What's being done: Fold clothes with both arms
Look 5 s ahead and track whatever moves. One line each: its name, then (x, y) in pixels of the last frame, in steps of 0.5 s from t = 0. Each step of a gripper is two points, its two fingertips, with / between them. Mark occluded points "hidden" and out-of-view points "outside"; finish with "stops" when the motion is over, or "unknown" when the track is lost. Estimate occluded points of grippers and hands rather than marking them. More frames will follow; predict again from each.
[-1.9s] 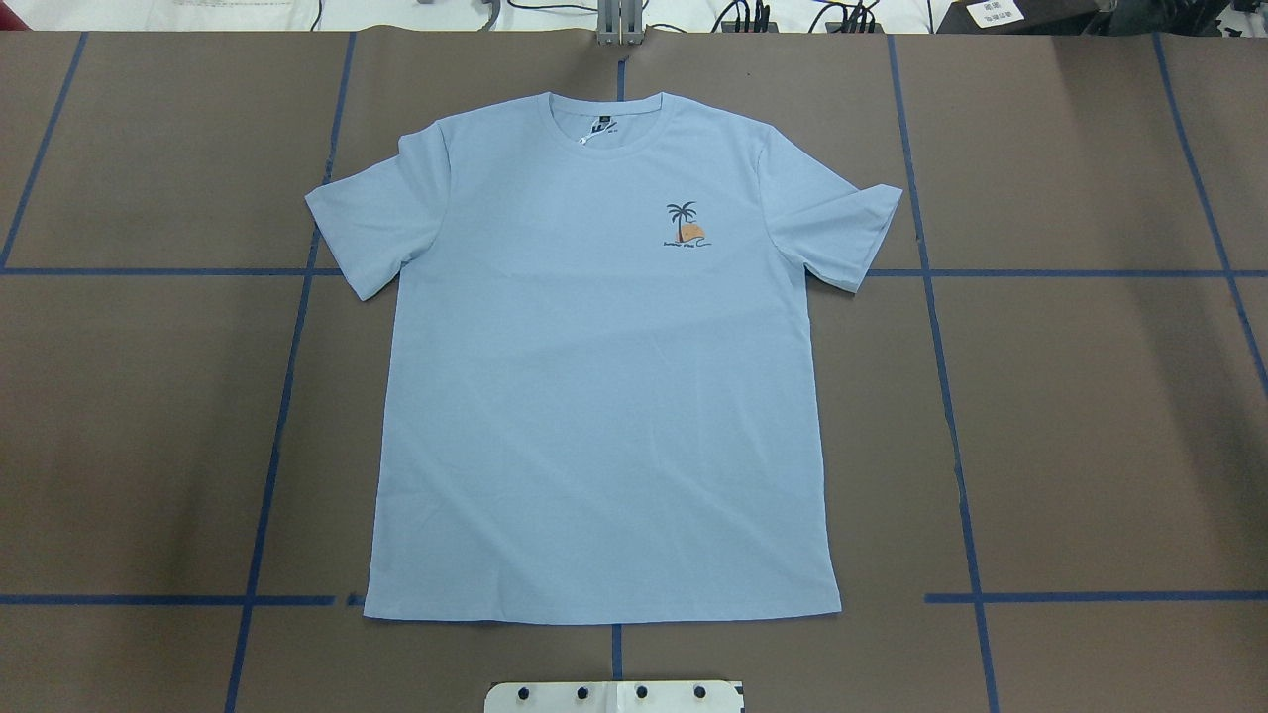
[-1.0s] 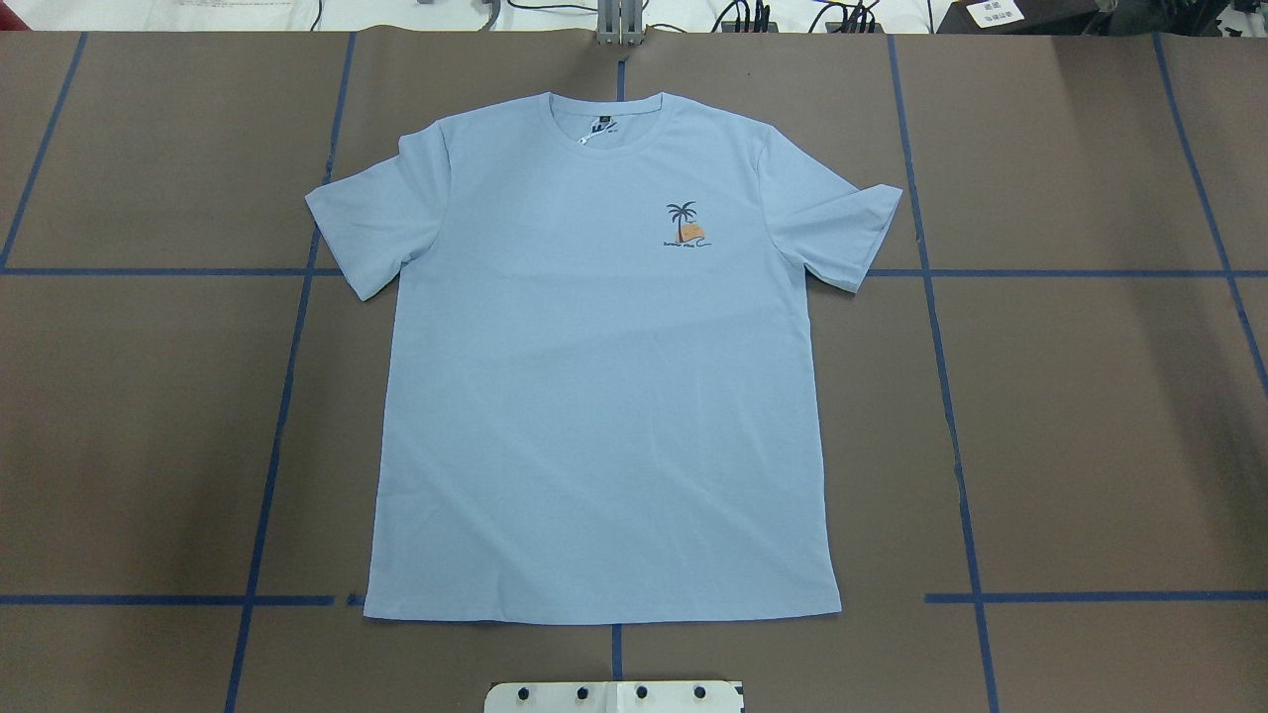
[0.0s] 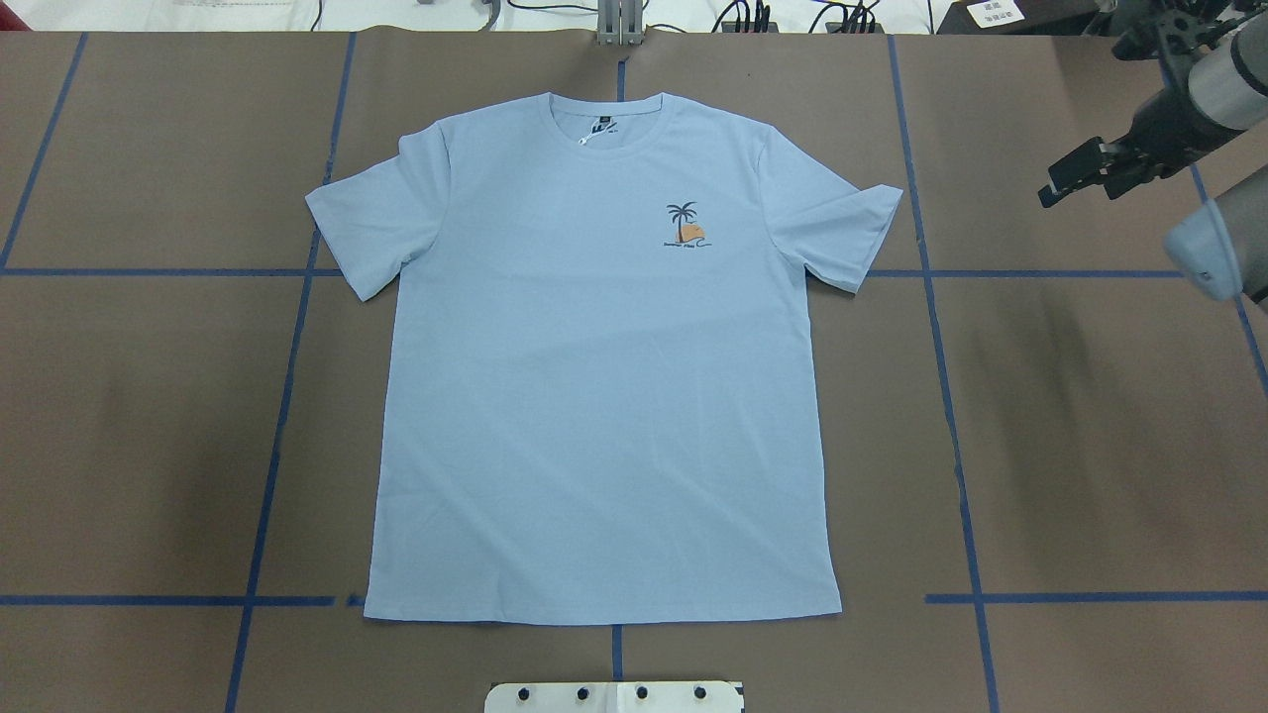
robot's right gripper: (1043, 201)/(1104, 194) (907, 210)/(968, 204) (846, 204)/(907, 197) (859, 207)/(919, 199) (852, 200)/(902, 193) (860, 197)/(904, 191) (863, 197)/(905, 191) (867, 201)/(900, 197) (868, 202)/(899, 198) (878, 198)/(878, 198) (821, 192)/(822, 192)

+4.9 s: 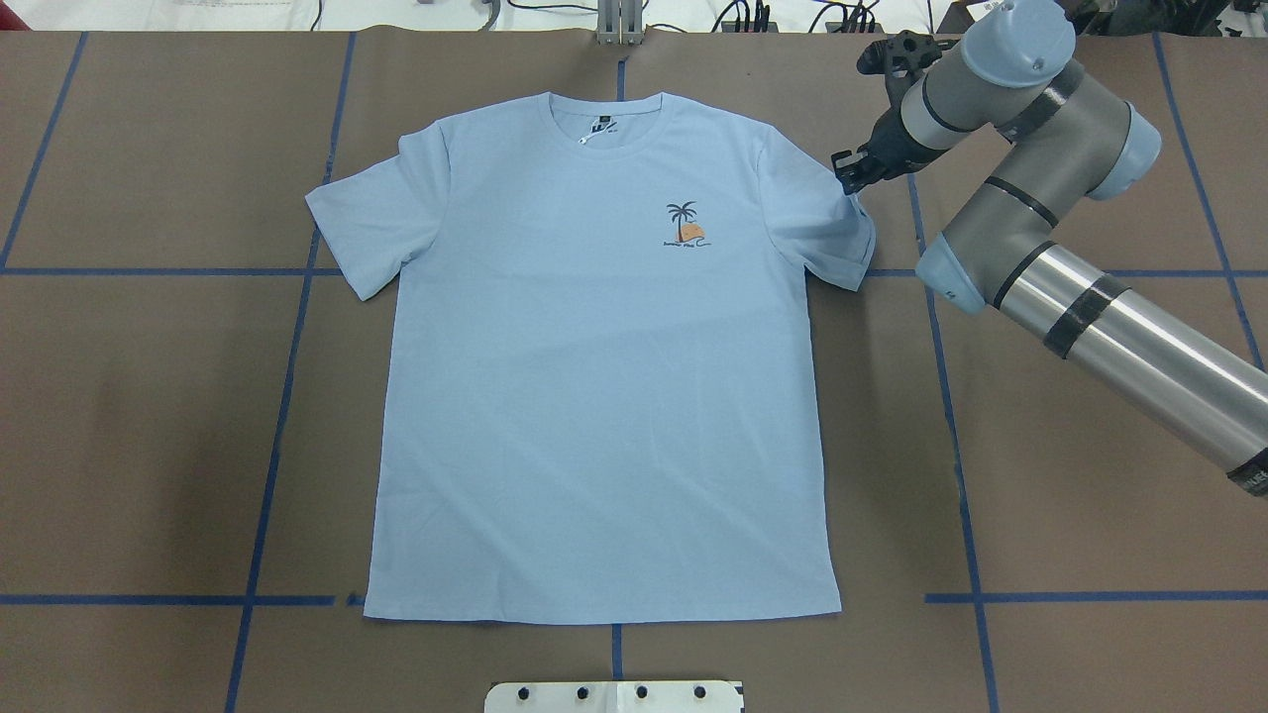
robot's left gripper: outside outside outside outside outside (50, 194)/(119, 187) (227, 212)/(294, 196) (276, 202)/(339, 186) (293, 216)/(354, 203) (283, 206)/(341, 195) (279, 203)/(336, 193)
robot's right gripper: (846, 189)/(847, 189) (716, 210)/(716, 210) (643, 196)/(649, 195) (633, 173)/(680, 168) (651, 163)/(720, 162) (763, 178)/(840, 171) (863, 189)/(944, 178) (872, 200)/(952, 189) (868, 202)/(949, 192) stops

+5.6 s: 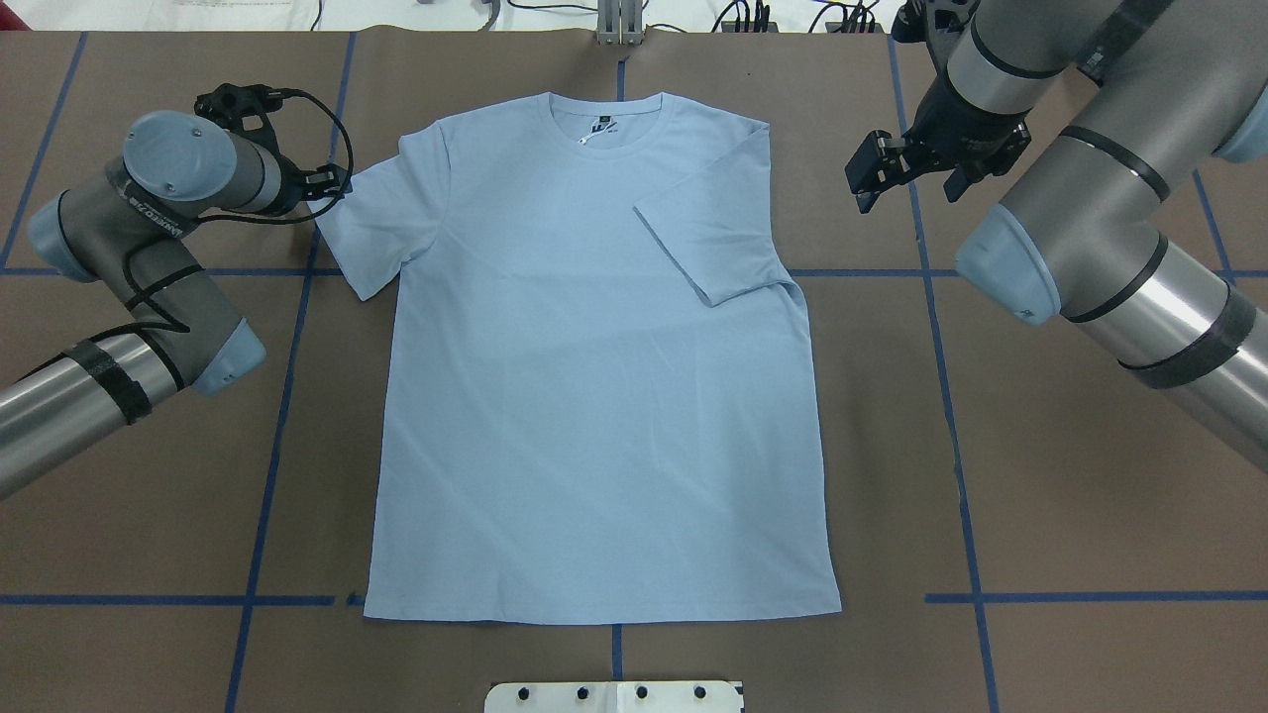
robot's left gripper: (284, 203)/(339, 193) (290, 204)/(341, 195) (307, 201)/(333, 196) (327, 194)/(329, 194) (376, 182)/(378, 182) (488, 155)/(490, 154) (512, 162)/(522, 158) (501, 166)/(564, 146) (411, 215)/(487, 204) (302, 284)/(385, 278) (297, 289)/(381, 282)
robot's right gripper: (863, 207)/(943, 196) (863, 207)/(943, 196) (863, 207)/(944, 196) (865, 207)/(945, 197) (864, 205)/(944, 195) (867, 205)/(947, 195) (867, 206)/(946, 196) (862, 214)/(938, 205) (812, 288)/(886, 291) (771, 460)/(848, 465) (781, 549)/(858, 548)

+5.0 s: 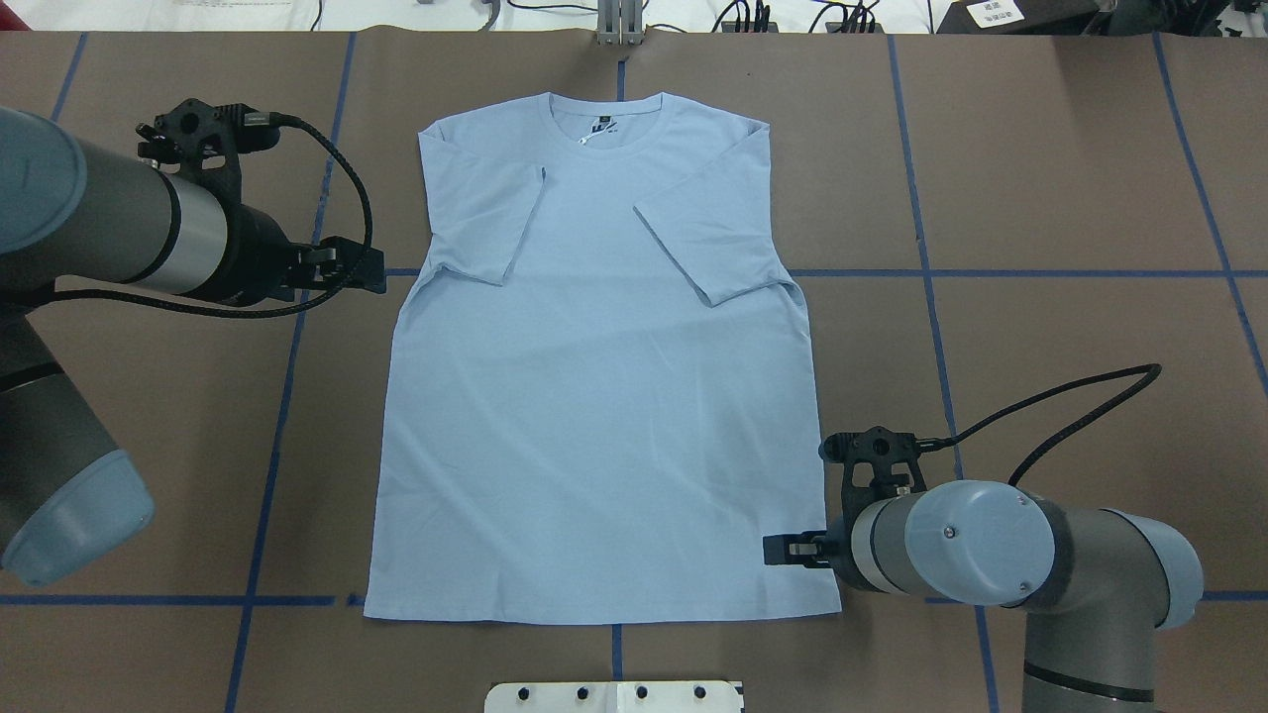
robot's left gripper: (297, 289)/(381, 282) (300, 287)/(384, 280) (299, 286)/(383, 279) (298, 286)/(382, 279) (299, 289)/(383, 283) (349, 393)/(431, 380) (352, 532)/(432, 511) (352, 607)/(431, 584) (345, 612)/(423, 589) (347, 611)/(419, 591) (359, 609)/(412, 594)
robot's right gripper: (781, 549)/(858, 548) (798, 568)/(864, 566) (803, 579)/(854, 577) (809, 593)/(832, 591) (820, 594)/(821, 594) (813, 580)/(814, 580) (810, 563)/(811, 563) (806, 557)/(807, 557) stops

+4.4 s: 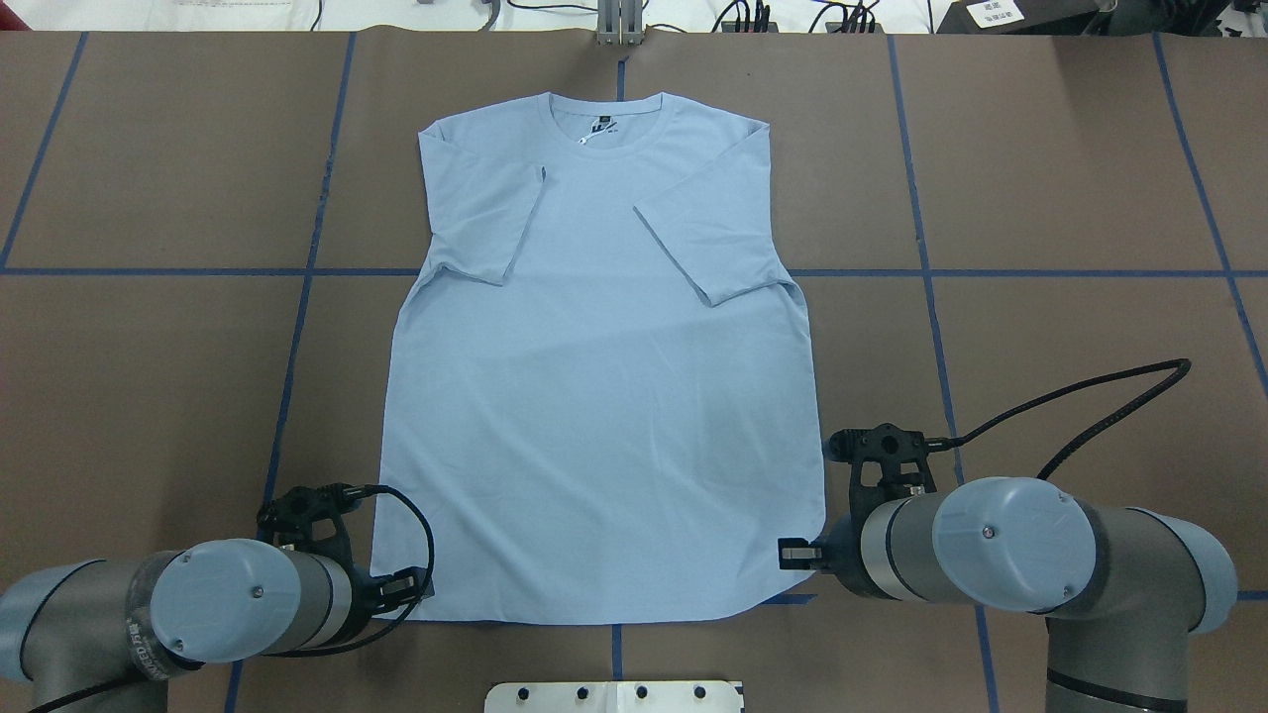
light blue T-shirt: (602, 368) (602, 368) (602, 368) (602, 370) (602, 383) (601, 419) (601, 455) (598, 447) (594, 400) (591, 373) (589, 356)
robot's left gripper: (346, 611)/(419, 590) (356, 610)/(414, 593) (374, 606)/(403, 598) (395, 603)/(397, 603) (385, 609)/(388, 608) (370, 675)/(373, 674) outside (333, 652)/(336, 651) (326, 524)/(330, 524) (351, 407)/(354, 407) (340, 315)/(343, 314)
robot's right gripper: (805, 555)/(807, 555) (806, 551)/(808, 551) (806, 550)/(808, 550) (807, 551)/(809, 551) (821, 557)/(823, 557) (868, 627)/(870, 627) (895, 711)/(897, 711) (854, 594)/(856, 594) (814, 436)/(816, 437) (793, 323)/(795, 323) (771, 267)/(773, 268)

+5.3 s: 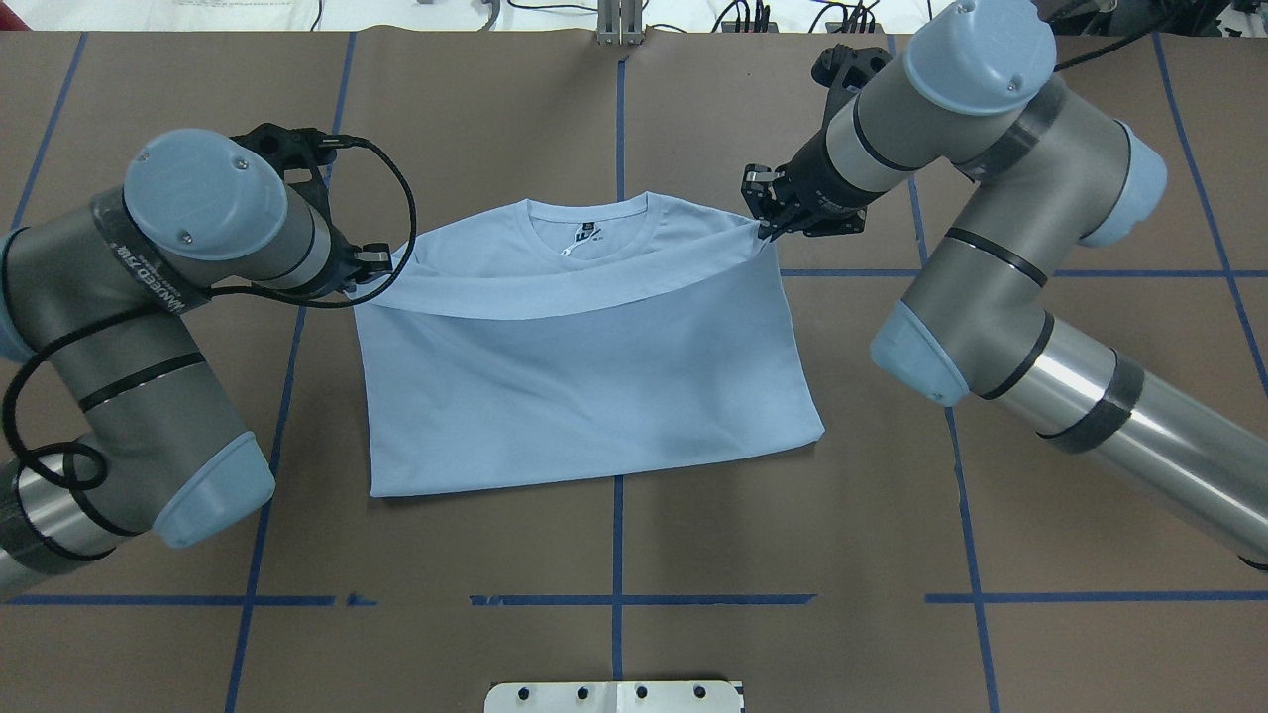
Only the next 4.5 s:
robot's left gripper: (346, 285)/(349, 285) (360, 267)/(363, 267) (361, 260)/(363, 260) (372, 251)/(375, 251) (373, 245)/(376, 244) (349, 241)/(396, 233) (340, 230)/(416, 215) stops
robot's right gripper: (763, 234)/(765, 234) (757, 205)/(758, 205) (775, 193)/(777, 193) (758, 202)/(760, 203) (752, 214)/(754, 214) (732, 195)/(772, 208) (751, 293)/(821, 310) (788, 408)/(859, 417) (771, 422)/(841, 427) (773, 418)/(831, 422)

